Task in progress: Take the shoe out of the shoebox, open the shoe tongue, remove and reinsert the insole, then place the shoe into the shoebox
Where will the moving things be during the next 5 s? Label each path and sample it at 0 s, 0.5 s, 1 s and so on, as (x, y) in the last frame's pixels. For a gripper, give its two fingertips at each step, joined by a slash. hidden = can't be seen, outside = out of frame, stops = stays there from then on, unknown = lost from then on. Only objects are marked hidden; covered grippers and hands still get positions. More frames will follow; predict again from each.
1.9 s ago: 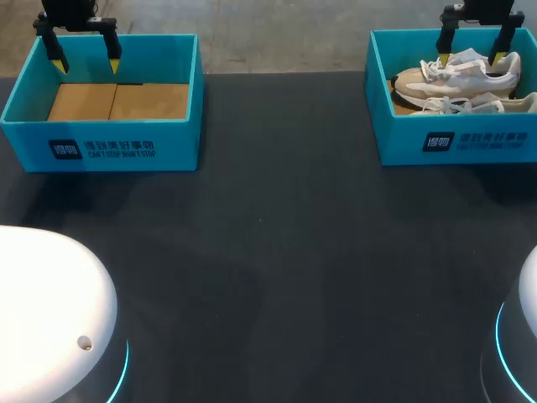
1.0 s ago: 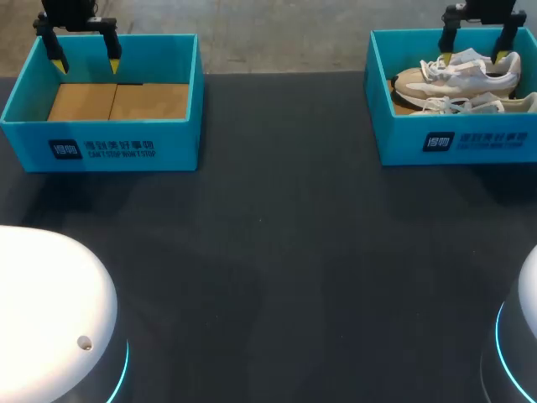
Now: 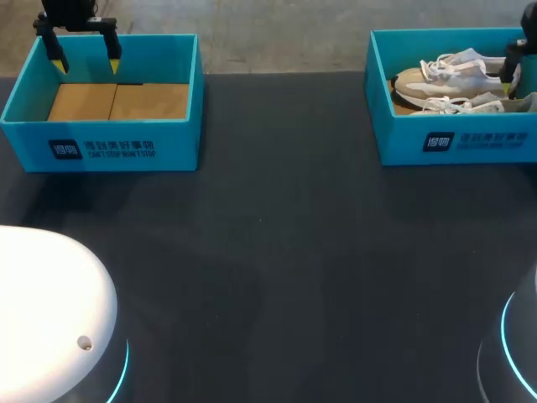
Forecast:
white sneaker: (471, 122) (471, 122) (471, 122) (471, 122) (469, 119) (471, 101) (478, 75) (482, 53) (481, 46) (467, 61) (444, 84)
robot's right gripper: (507, 91)/outside (515, 101)/outside (526, 106)/outside (521, 118)/outside (525, 124)/outside (530, 115)/(535, 115) outside outside outside outside (527, 74)/(534, 74)

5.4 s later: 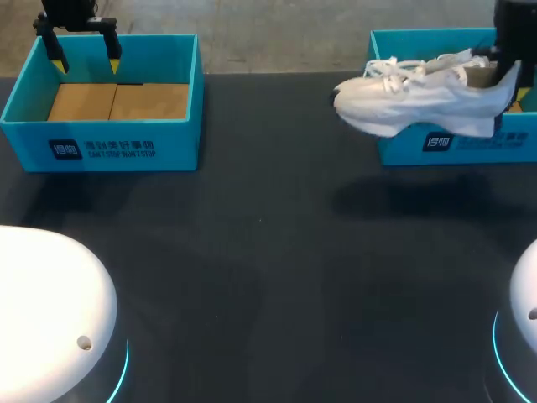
white sneaker: (426, 102) (385, 142) (349, 174) (326, 200) (313, 226) (301, 242) (300, 250) (302, 256) stops
robot's right gripper: (507, 99)/(514, 99) (469, 137)/(476, 136) (438, 168)/(445, 167) (415, 194)/(423, 193) (402, 211)/(409, 210) (383, 232)/(389, 232) (380, 243)/(386, 243) (370, 248)/(388, 246) (357, 236)/(403, 228) (346, 227)/(389, 204) (344, 233)/(369, 195)

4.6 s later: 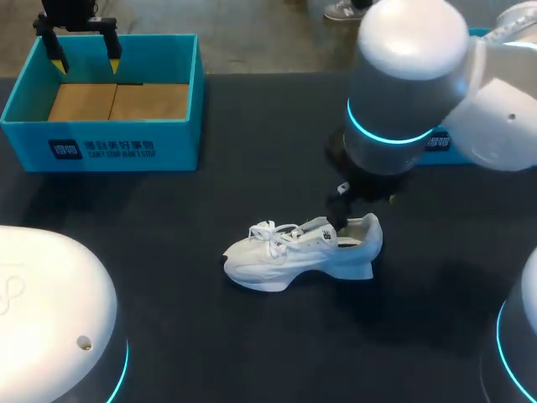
robot's right gripper: (343, 228)/(383, 202) (345, 235)/(366, 194) (356, 241)/(353, 194) (358, 235)/(357, 189) (390, 246)/(386, 202) (419, 252)/(411, 209) (413, 253)/(407, 213) (394, 258)/(388, 220) (375, 258)/(371, 220) (360, 269)/(356, 231) (351, 271)/(348, 234)

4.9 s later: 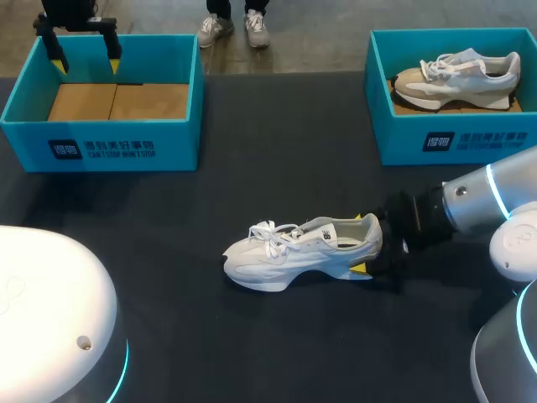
robot's left gripper: (69, 70)/(113, 70) (69, 70)/(113, 70) (69, 70)/(113, 70) (72, 73)/(116, 72) (109, 93)/(154, 92) (134, 115)/(182, 112) (198, 134)/(246, 131) (251, 154)/(298, 154) (286, 192)/(333, 192) (291, 215)/(338, 218) (297, 222)/(341, 230)

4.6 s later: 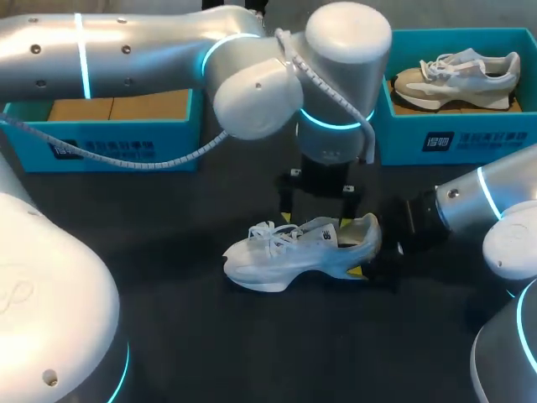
robot's left gripper: (292, 217)/(337, 221) (297, 223)/(341, 231) (292, 230)/(334, 240) (276, 228)/(319, 233) (278, 224)/(312, 226) (291, 229)/(293, 229) (257, 230)/(259, 230) (232, 249)/(236, 249) (206, 260)/(244, 258) (211, 236)/(257, 240) (231, 199)/(272, 217)

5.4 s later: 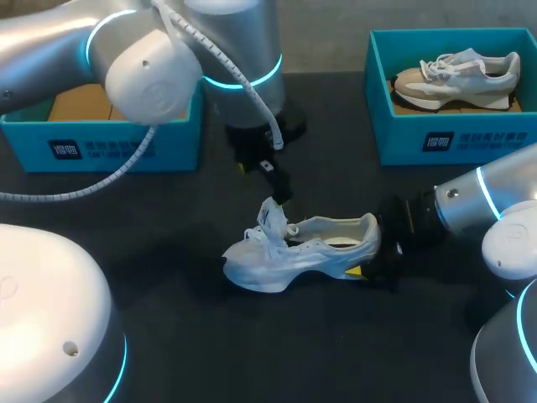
robot's left gripper: (249, 174)/(278, 203) (294, 176)/(299, 192) (295, 184)/(295, 185) (319, 215)/(319, 215) (339, 238)/(339, 238) (335, 251)/(335, 251) (328, 252)/(327, 264) (327, 255)/(326, 264) (325, 256)/(325, 256) (328, 237)/(328, 237) (327, 239)/(327, 241)

